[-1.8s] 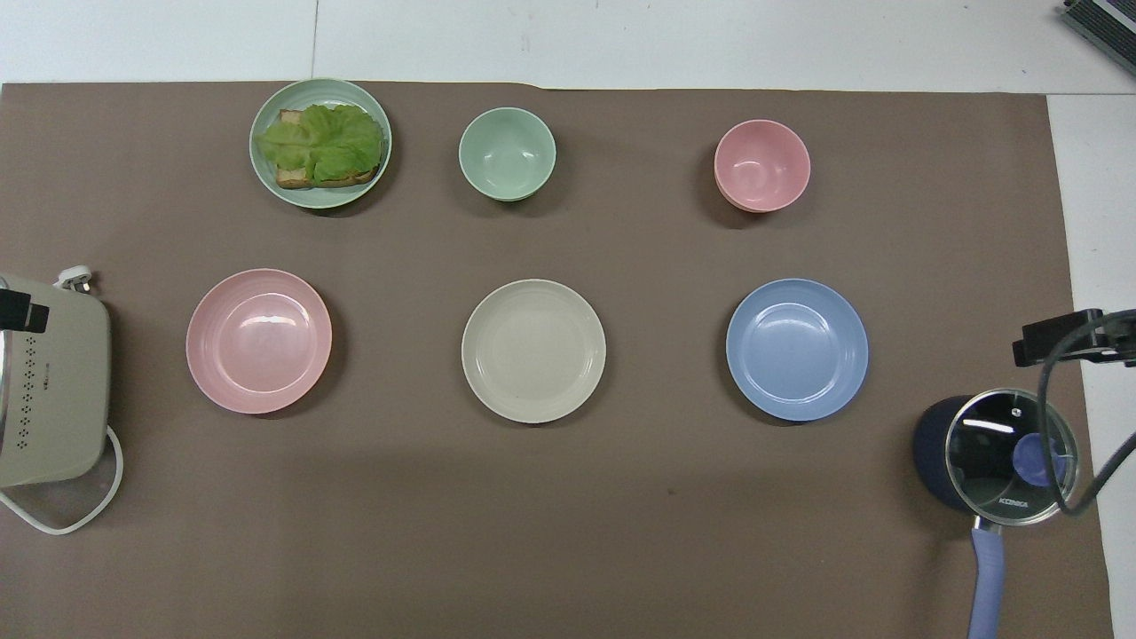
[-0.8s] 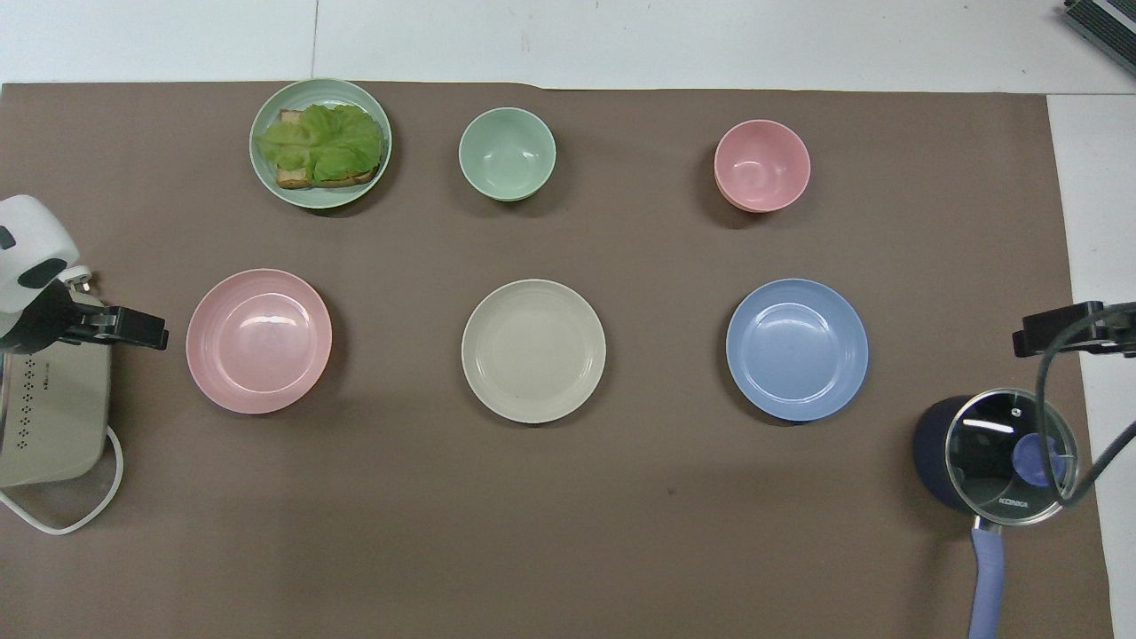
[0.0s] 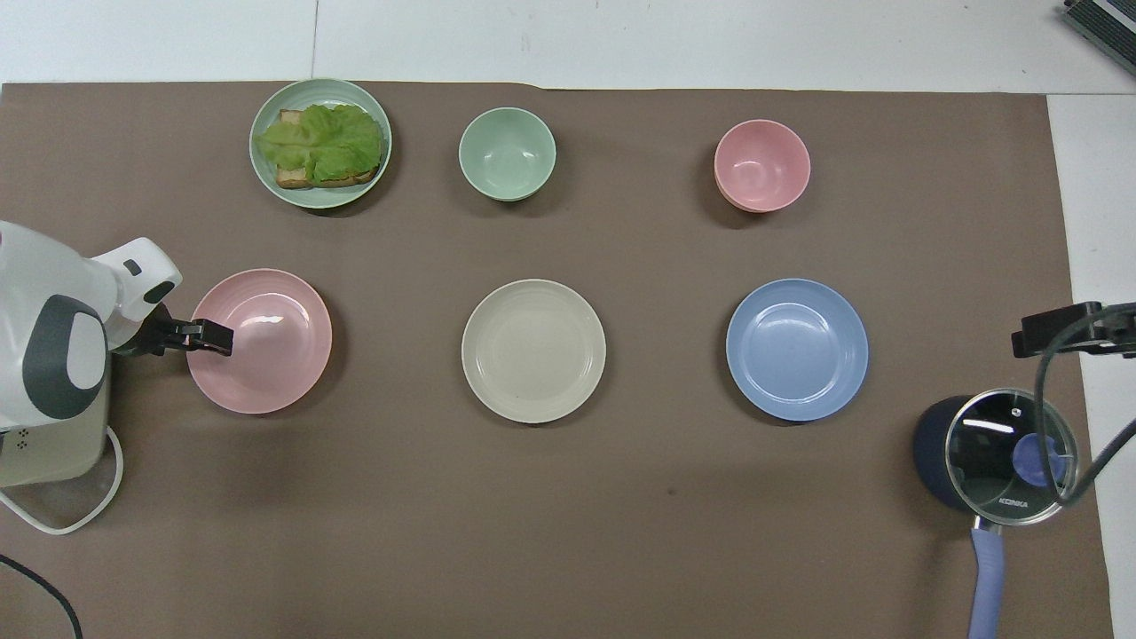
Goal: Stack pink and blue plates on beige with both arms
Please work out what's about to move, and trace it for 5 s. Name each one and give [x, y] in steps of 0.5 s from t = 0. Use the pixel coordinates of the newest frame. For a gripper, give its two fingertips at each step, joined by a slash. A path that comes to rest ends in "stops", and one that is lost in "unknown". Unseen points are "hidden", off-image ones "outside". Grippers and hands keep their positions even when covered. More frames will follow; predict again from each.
pink plate: [259, 341] [264, 341] [262, 341] [336, 328] [469, 326] [524, 337] [531, 344] stops
robot's left gripper: [229, 350]/[167, 352] [215, 357]/[197, 358] [182, 352]/[180, 352] [236, 340]/[233, 341] [412, 347]/[410, 348] [468, 364]/[466, 364] [459, 364]/[456, 365] [478, 353]/[435, 368] [366, 299]/[294, 318] [167, 289]/[76, 295] [137, 286]/[39, 292]
robot's right gripper: [1129, 347]/[1025, 346] [1129, 347]/[1025, 346] [1129, 344]/[1026, 343] [1129, 343]/[1025, 342] [1127, 342]/[1024, 342] [1130, 344]/[1028, 342] [1129, 344]/[1027, 343] [1128, 347]/[1026, 345] [1130, 348]/[1028, 346] [1121, 342]/[1021, 340] [1029, 316]/[945, 322]

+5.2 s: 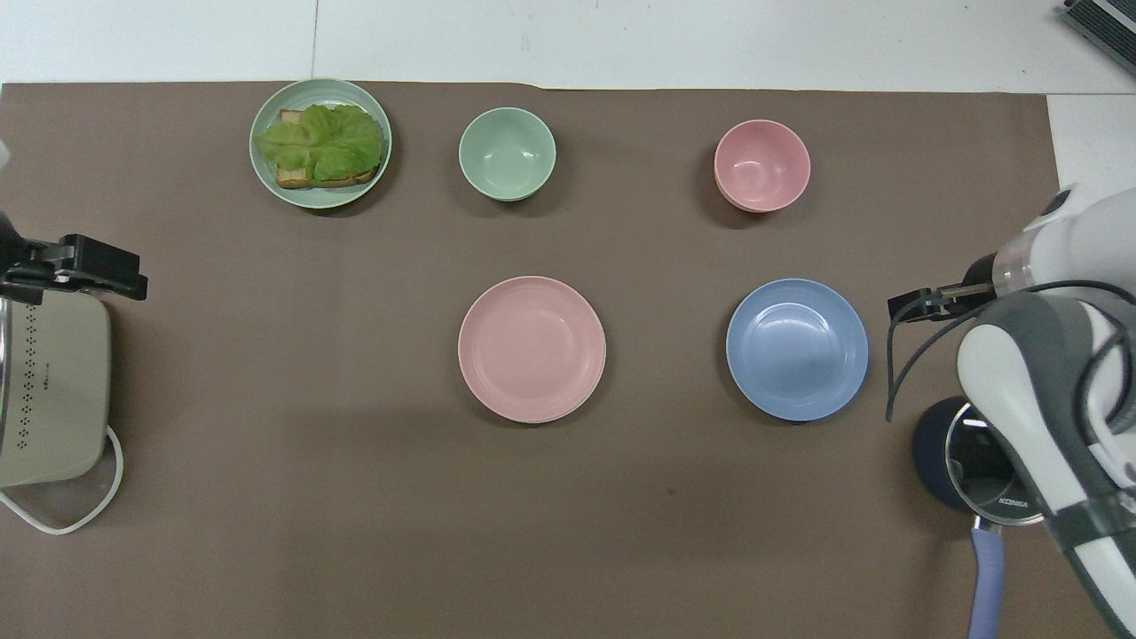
blue plate: [797, 350] [797, 350] [797, 350] [793, 350] [795, 349] [785, 320] [636, 319] [551, 332] [528, 339] [530, 344] [532, 347]
robot's right gripper: [974, 307]/[901, 315] [914, 324]/[852, 335] [888, 338]/[836, 347] [861, 343]/[853, 344] [884, 319]/[880, 320] [860, 313]/[856, 313] [699, 322]/[696, 322] [615, 342]/[612, 342] [600, 346]/[597, 346] [613, 349]/[596, 346] [664, 320]/[602, 314]

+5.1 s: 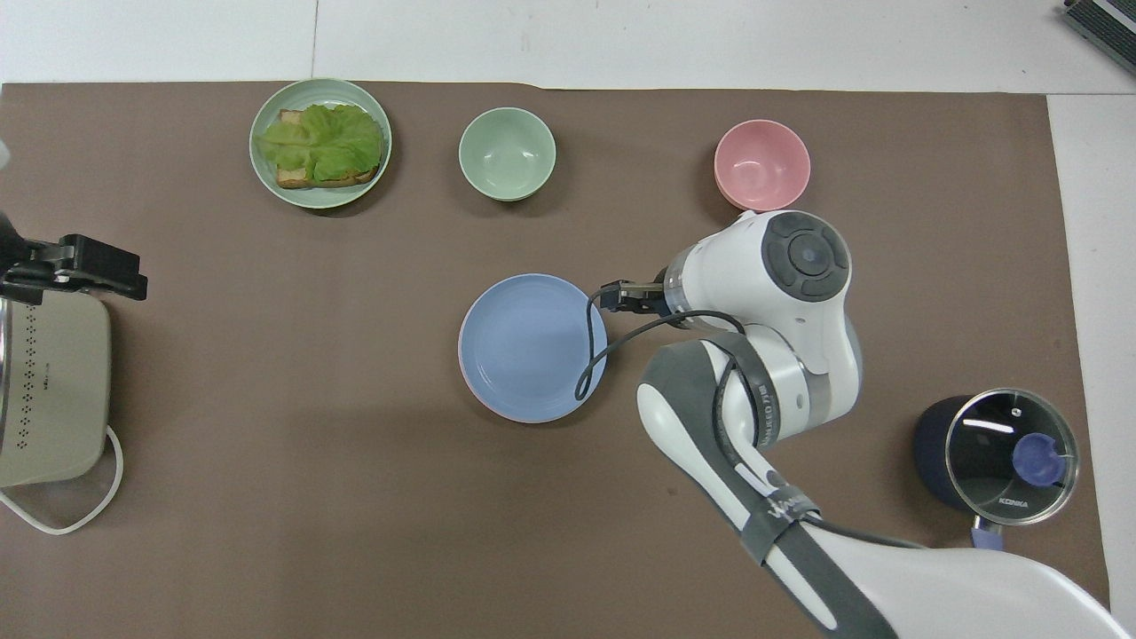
robot's right gripper: [686, 306]/[621, 301] [800, 282]/[729, 277] [906, 297]/[826, 287] [1013, 306]/[929, 292] [1119, 298]/[1017, 290] [1115, 320]/[1012, 316] [1125, 337]/[1021, 333] stops

